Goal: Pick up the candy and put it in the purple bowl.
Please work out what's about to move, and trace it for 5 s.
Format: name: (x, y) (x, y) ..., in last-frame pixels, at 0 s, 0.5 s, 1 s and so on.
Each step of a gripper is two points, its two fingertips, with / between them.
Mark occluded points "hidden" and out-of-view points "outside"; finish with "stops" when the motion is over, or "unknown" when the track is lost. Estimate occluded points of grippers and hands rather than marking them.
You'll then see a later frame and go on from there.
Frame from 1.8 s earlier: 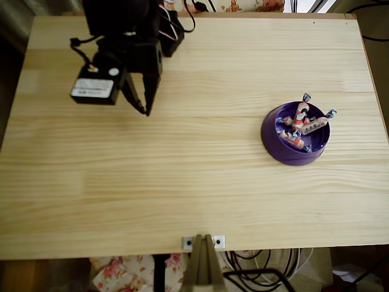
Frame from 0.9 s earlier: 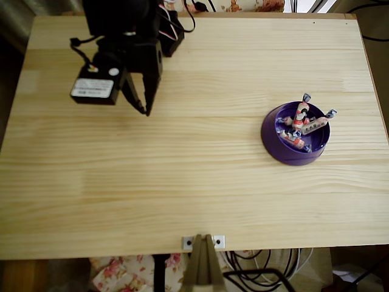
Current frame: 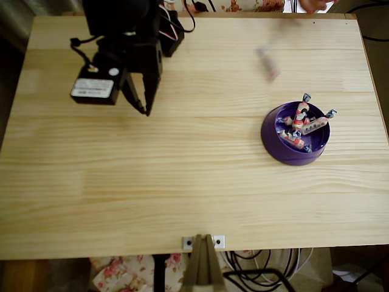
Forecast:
pink and white wrapped candy: (268, 64) (153, 138) stops
gripper: (147, 116)/(147, 116) (147, 116)/(147, 116) (147, 116)/(147, 116) (147, 116)/(147, 116) (147, 116)/(147, 116) (148, 116)/(148, 116) (158, 117)/(158, 117) (154, 112)/(154, 112) (150, 116)/(149, 116) (164, 128)/(152, 130) (163, 144)/(149, 149)

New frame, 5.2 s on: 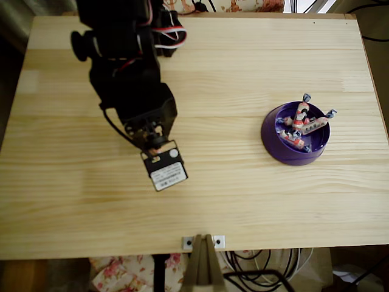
pink and white wrapped candy: (153, 138) (159, 137) (169, 125) (179, 112) (190, 100) (281, 85) (326, 98) (316, 121) (306, 129) (303, 132) (303, 132)
gripper: (163, 144)/(150, 148) (163, 144)/(156, 146) (161, 144)/(155, 146) (151, 133)/(143, 134) (198, 105)/(189, 108) (283, 84)/(275, 90) (338, 99)/(332, 105) (327, 122)/(321, 127) (314, 130)/(304, 137) (317, 123)/(316, 123) (203, 137)/(203, 137)

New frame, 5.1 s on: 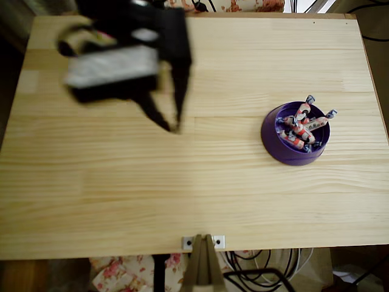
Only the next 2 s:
gripper: (172, 132)/(172, 132) (122, 111)/(122, 111) (128, 110)/(128, 110) stops

